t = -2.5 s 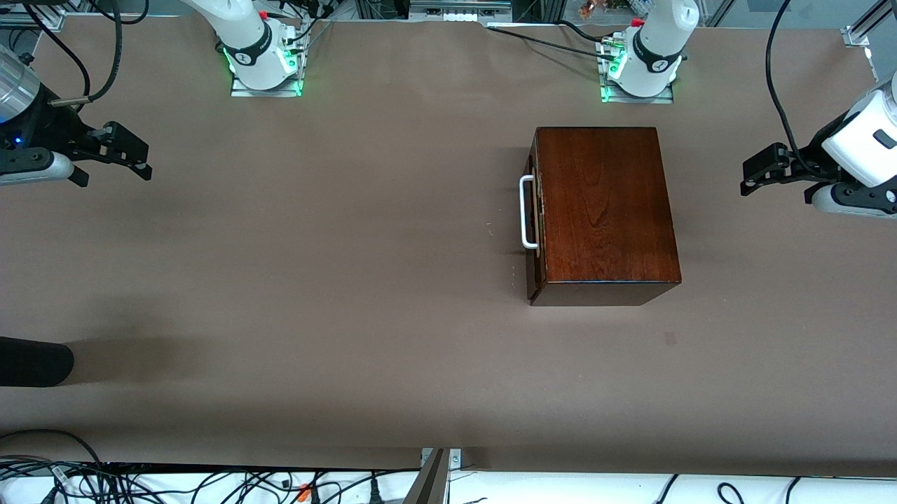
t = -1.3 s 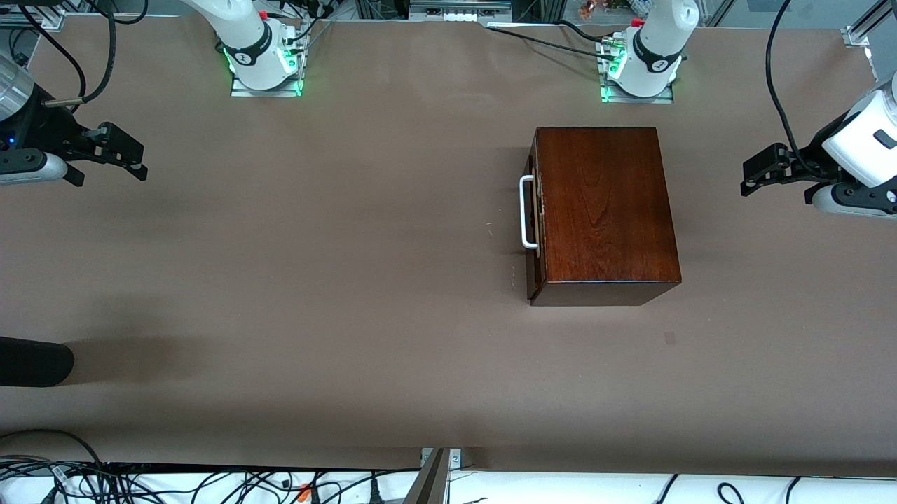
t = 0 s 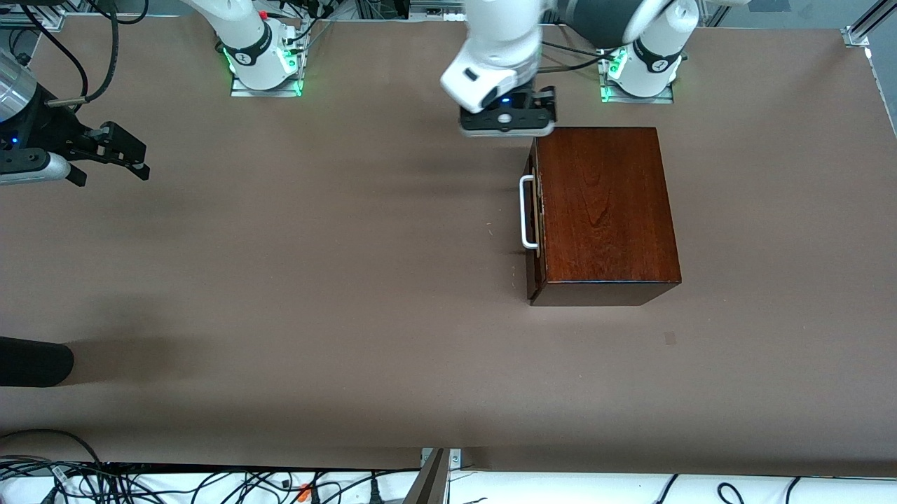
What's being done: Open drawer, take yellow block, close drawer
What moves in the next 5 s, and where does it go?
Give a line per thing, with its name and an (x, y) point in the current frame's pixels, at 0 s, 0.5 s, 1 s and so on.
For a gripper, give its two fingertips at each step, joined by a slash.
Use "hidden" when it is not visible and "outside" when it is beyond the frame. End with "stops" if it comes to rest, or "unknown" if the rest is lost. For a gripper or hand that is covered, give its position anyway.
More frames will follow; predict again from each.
wooden drawer with white handle: (589, 214) (589, 214) (589, 214) (589, 214) (589, 214) (589, 214) (588, 214) (585, 214) (580, 214) (574, 214) (564, 214)
robot's left gripper: (484, 131)/(535, 130) (469, 160)/(516, 159) (474, 189)/(517, 188) (484, 199)/(524, 199) (487, 210)/(526, 209) (488, 215)/(526, 213) (487, 217)/(525, 215) (484, 218)/(522, 215) (480, 218)/(518, 214) (470, 218)/(508, 214) (460, 216)/(498, 212)

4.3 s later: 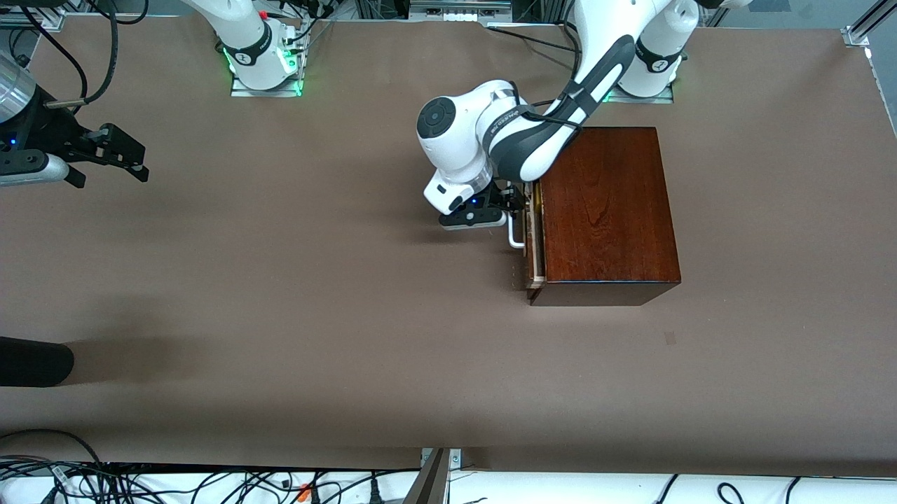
wooden drawer with white handle: (576, 214) (569, 214) (555, 214) (551, 214) (540, 214) (529, 214) (520, 214) stops
yellow block: hidden (540, 197) (526, 197) (523, 197) (512, 197) (500, 197) (492, 197) hidden (492, 197) stops
robot's left gripper: (474, 218)/(512, 214) (466, 217)/(504, 214) (453, 215)/(491, 211) (449, 216)/(487, 211) (434, 214)/(472, 210) (427, 214)/(465, 209) (410, 211)/(449, 207) (445, 203)/(491, 197) (549, 203)/(602, 198) (640, 213)/(692, 209) (705, 198)/(760, 197)
robot's right gripper: (86, 183)/(144, 177) (89, 185)/(146, 180) (89, 185)/(146, 180) (89, 185)/(146, 180) (89, 185)/(146, 180) (89, 185)/(146, 180) (89, 185)/(146, 180) (89, 185)/(146, 180) (99, 192)/(155, 186) (160, 201)/(212, 191) (290, 164)/(335, 135)

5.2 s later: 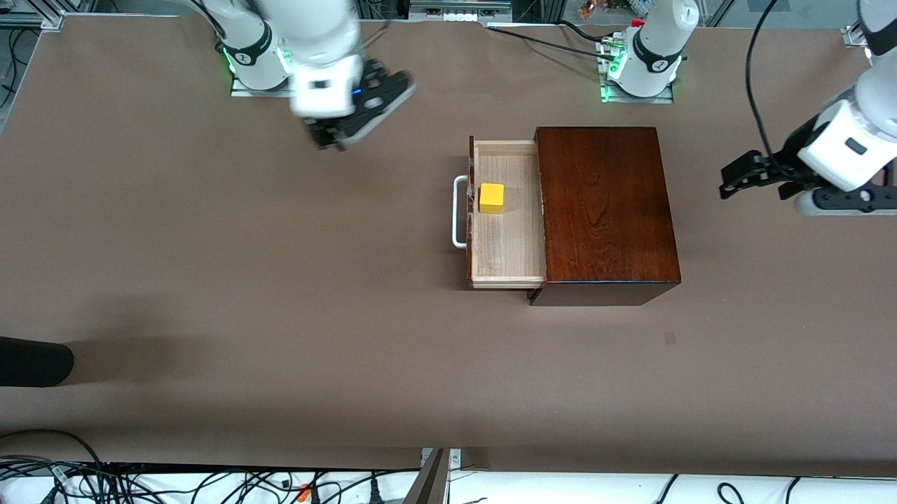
robot's left gripper: (724, 193)/(779, 193) (737, 186)/(793, 189) stops
robot's right gripper: (343, 147)/(382, 114) (456, 159)/(477, 123) (486, 182)/(494, 148) (491, 196)/(497, 162) (491, 203)/(495, 170) (491, 206)/(494, 173) (489, 209)/(492, 176) (491, 210)/(494, 177) (492, 211)/(495, 182) (492, 208)/(494, 188) (482, 201)/(488, 180)

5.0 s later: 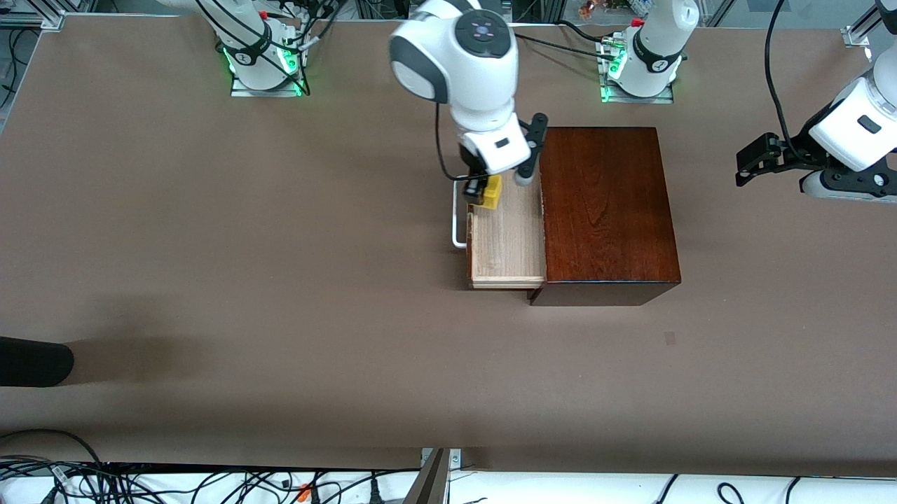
yellow block: (488, 192) (413, 197) (325, 230) (260, 243) (248, 251) (252, 259) (256, 263) stops
robot's left gripper: (739, 181)/(799, 186) (720, 178)/(779, 185) (632, 159)/(687, 177) (585, 146)/(633, 173) (548, 143)/(579, 185) (460, 136)/(468, 179) (443, 160)/(441, 199) (448, 176)/(443, 213) (455, 181)/(449, 217) (466, 179)/(461, 215) (469, 179)/(464, 215)
robot's right gripper: (478, 202)/(486, 180) (396, 205)/(412, 181) (305, 236)/(329, 213) (236, 245)/(261, 229) (229, 252)/(252, 244) (240, 260)/(261, 255) (245, 264)/(266, 261) (241, 266)/(262, 263) (240, 267)/(261, 265) (228, 271)/(258, 266) (202, 274)/(242, 267)

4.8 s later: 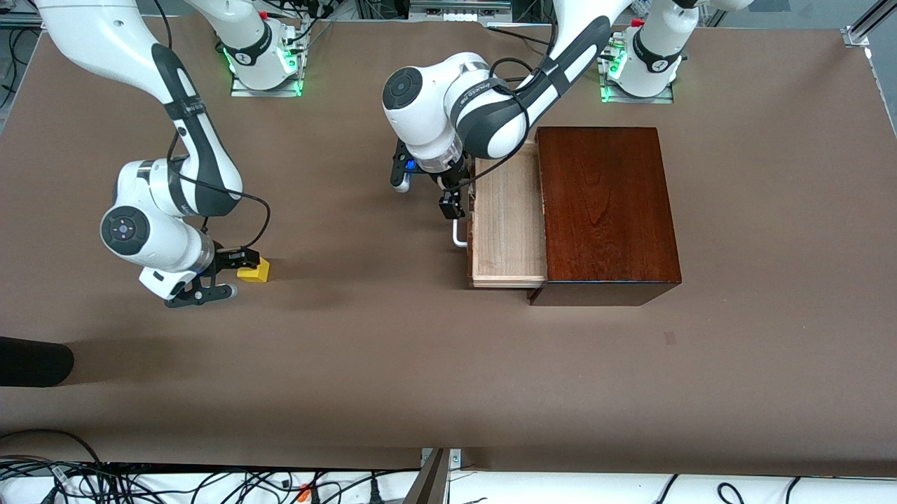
wooden drawer with white handle: (521, 214) (534, 214) (553, 214) (573, 214) (586, 214) stops
robot's left gripper: (466, 179)/(462, 215) (480, 180)/(476, 216) (494, 182)/(491, 218) (517, 187)/(516, 224) (534, 190)/(535, 227) (531, 190)/(534, 227) (486, 179)/(506, 208) (517, 164)/(566, 182) (607, 176)/(667, 184) (708, 181)/(767, 183) (732, 176)/(791, 177)
robot's right gripper: (213, 272)/(252, 265) (179, 269)/(223, 263) (130, 223)/(182, 216) (108, 201)/(164, 193) (89, 194)/(148, 187) (77, 181)/(138, 175) (78, 181)/(138, 174) (78, 181)/(138, 174) (80, 172)/(135, 166) stops

